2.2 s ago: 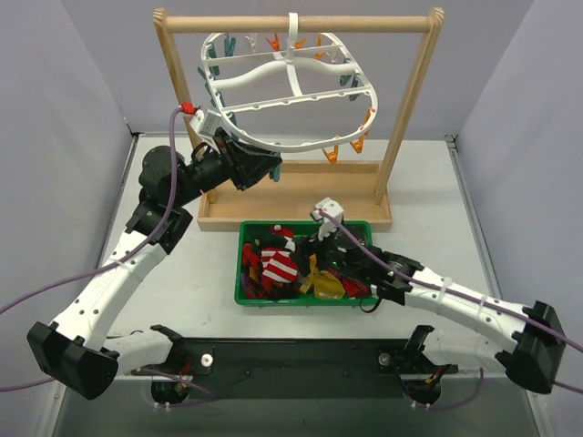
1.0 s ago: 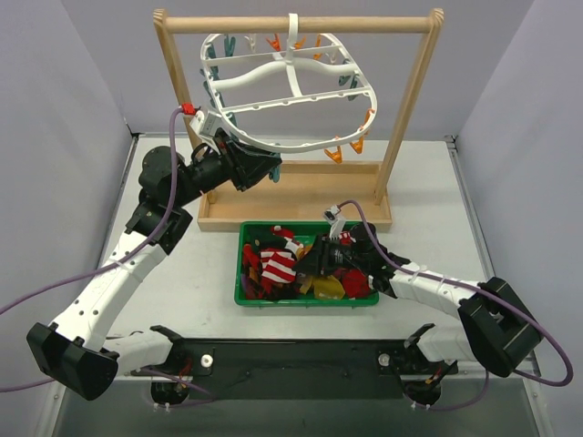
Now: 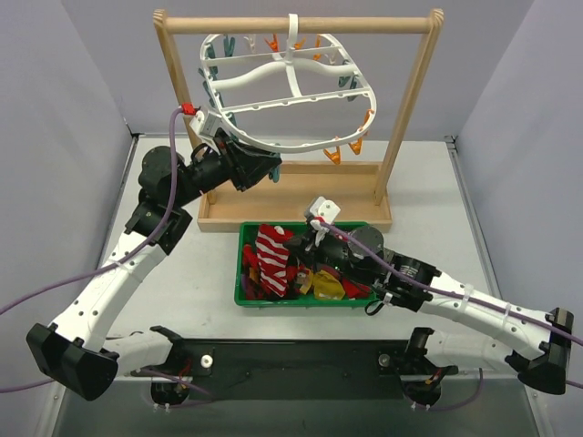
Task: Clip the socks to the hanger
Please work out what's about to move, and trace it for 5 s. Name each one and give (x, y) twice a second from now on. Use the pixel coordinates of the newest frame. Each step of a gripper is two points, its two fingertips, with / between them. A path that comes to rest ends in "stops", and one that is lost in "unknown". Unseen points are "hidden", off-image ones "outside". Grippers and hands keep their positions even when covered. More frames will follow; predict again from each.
red and white striped sock: (274, 259) (284, 233) (281, 230) (276, 208) (283, 206) (287, 201) (293, 195) (295, 192) (305, 194) (314, 194) (321, 193)
robot's left gripper: (276, 153)/(281, 158) (277, 154)/(281, 158) (278, 154)/(282, 159) (279, 154)/(283, 159) (279, 154)/(283, 159) (279, 154)/(283, 159) (279, 154)/(283, 159) (277, 152)/(284, 161) (259, 154)/(271, 170) (243, 150)/(257, 161) (257, 148)/(273, 159)
robot's right gripper: (284, 242)/(284, 242) (292, 209)/(292, 209) (290, 199)/(290, 199) (289, 185)/(289, 185) (290, 178)/(290, 178) (294, 176)/(294, 176) (298, 168)/(299, 168) (303, 166)/(303, 166) (316, 168)/(316, 168) (330, 171)/(330, 171) (337, 170)/(337, 170)

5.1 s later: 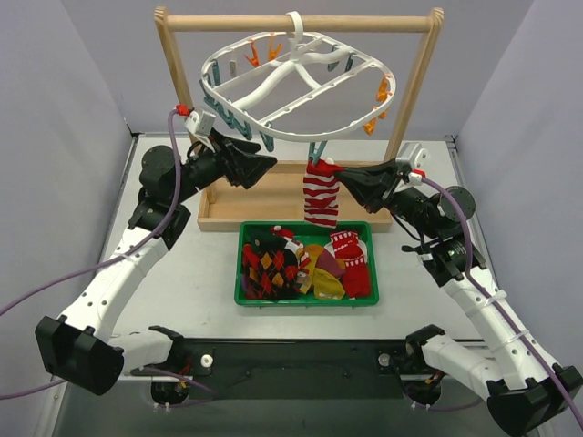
red and white striped sock: (322, 193) (321, 196) (323, 198) (327, 193) (309, 174) (335, 173) (338, 170) (335, 176) (345, 168) (343, 175) (353, 178)
robot's left gripper: (259, 145)/(276, 158) (264, 136)/(281, 148) (266, 132)/(276, 139) (268, 134)/(273, 137) (273, 137)/(277, 140) (277, 139)/(282, 142) (268, 135)/(282, 144) (247, 135)/(262, 143) (250, 138)/(263, 145) (258, 140)/(268, 145) (261, 140)/(269, 143)
robot's right gripper: (336, 171)/(336, 171) (335, 174)/(335, 174) (337, 175)/(337, 175) (344, 170)/(345, 168) (357, 169)/(363, 162) (256, 196)/(274, 178) (267, 153)/(290, 141) (282, 139)/(289, 136) (282, 141)/(282, 141) (290, 147)/(290, 147) (292, 154)/(302, 147)

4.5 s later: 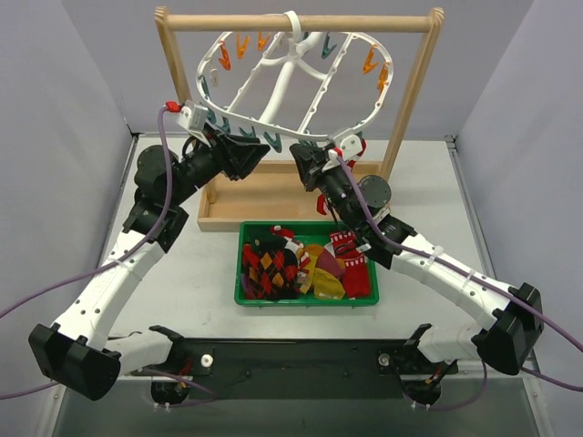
red and white striped sock: (343, 176) (354, 178) (344, 179) (347, 182) (352, 160) (365, 150) (366, 153) (366, 155) (367, 140) (359, 156) (351, 171)
robot's left gripper: (258, 140)/(268, 145) (262, 140)/(269, 143) (263, 135)/(271, 139) (267, 134)/(268, 135) (268, 134)/(269, 135) (268, 134)/(269, 134) (267, 134)/(267, 134) (266, 134)/(267, 134) (265, 133)/(265, 134) (267, 136)/(272, 139) (272, 137)/(275, 139)
robot's right gripper: (291, 146)/(291, 146) (293, 154)/(304, 148) (300, 160)/(312, 152) (286, 168)/(298, 158) (261, 161)/(280, 145) (266, 156)/(286, 140) (289, 154)/(309, 140) (292, 147)/(305, 138) (291, 140)/(296, 135) (278, 149)/(283, 144) (273, 151)/(278, 146)

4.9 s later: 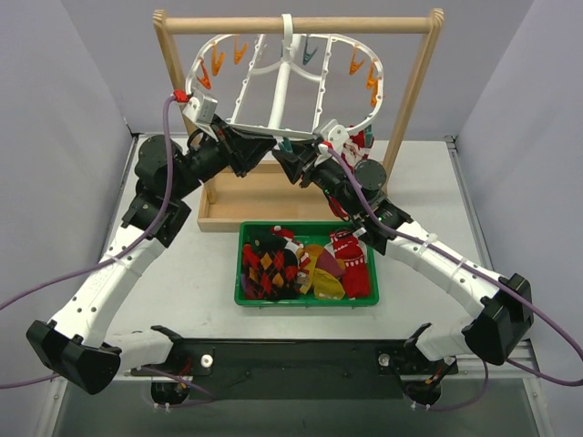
red and white striped sock: (351, 171) (351, 169) (352, 167) (353, 160) (356, 164) (352, 159) (346, 156) (348, 161) (349, 166) (342, 162) (337, 157)
white oval clip hanger: (284, 83) (283, 83) (283, 83) (284, 82) (284, 82) (279, 80) (270, 77) (266, 79) (264, 80) (260, 78) (257, 78)
wooden rack with tray base: (299, 120) (299, 120) (299, 120) (299, 120) (299, 120) (299, 120) (292, 118) (288, 117) (287, 117) stops
robot's left gripper: (272, 136)/(275, 138) (274, 146)/(283, 152) (276, 142)/(286, 147) (282, 140)/(283, 140) (280, 138)/(282, 139) (279, 137)/(281, 138) (278, 134)/(279, 135) (281, 137)/(282, 138) (281, 137)/(282, 138) (273, 137)/(275, 138) (266, 138)/(270, 140)
robot's right gripper: (273, 151)/(278, 145) (273, 151)/(278, 146) (271, 152)/(276, 146) (269, 151)/(275, 145) (280, 159)/(293, 146) (281, 161)/(286, 151) (279, 153)/(281, 147) (281, 162)/(284, 154) (280, 160)/(282, 155) (276, 155)/(277, 151) (275, 155)/(275, 152)

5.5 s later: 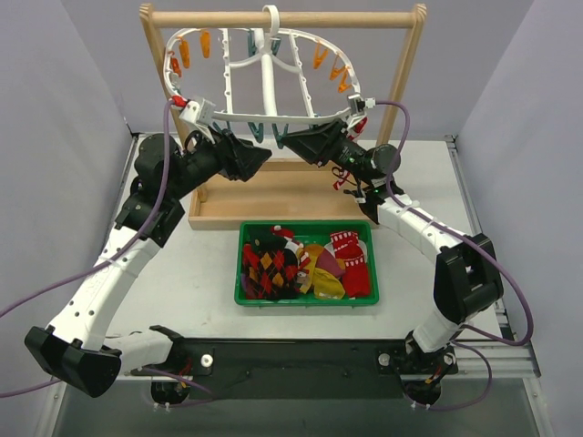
red and white striped sock: (351, 151) (339, 154) (336, 174) (331, 167) (344, 149) (350, 164) (352, 141) (344, 162) (339, 166) (334, 159) (342, 155)
white oval clip hanger: (262, 76) (263, 79) (272, 80) stops
robot's left gripper: (251, 143)/(270, 151) (251, 138)/(270, 145) (244, 135)/(268, 141) (237, 131)/(262, 137) (239, 140)/(264, 146) (243, 137)/(266, 144) (238, 134)/(261, 139) (230, 133)/(254, 136) (232, 133)/(255, 137) (229, 134)/(256, 143) (265, 148)/(283, 163)
robot's right gripper: (280, 140)/(281, 138) (269, 150)/(272, 147) (269, 155)/(269, 155) (270, 156)/(270, 156) (272, 152)/(272, 152) (272, 153)/(275, 150) (276, 151)/(285, 142) (284, 158)/(294, 148) (278, 155)/(289, 143) (277, 155)/(287, 144) (277, 156)/(285, 148)

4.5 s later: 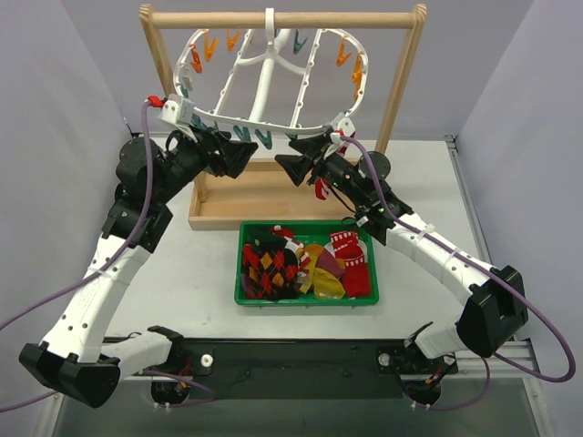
red and white striped sock: (334, 159) (342, 155) (349, 150) (349, 151) (347, 156) (347, 147) (345, 140) (335, 152) (338, 160) stops
robot's left gripper: (229, 134)/(256, 143) (265, 148)/(283, 163) (267, 140)/(289, 150) (265, 133)/(289, 142) (264, 132)/(288, 142) (261, 132)/(286, 142) (259, 133)/(284, 143) (257, 133)/(282, 143) (253, 140)/(274, 146) (251, 140)/(261, 141) (253, 136)/(254, 136)
robot's right gripper: (277, 155)/(287, 144) (277, 156)/(285, 148) (276, 159)/(283, 151) (275, 160)/(284, 150) (274, 153)/(286, 141) (271, 146)/(282, 136) (273, 143)/(277, 138) (262, 151)/(266, 146) (259, 148)/(264, 143) stops

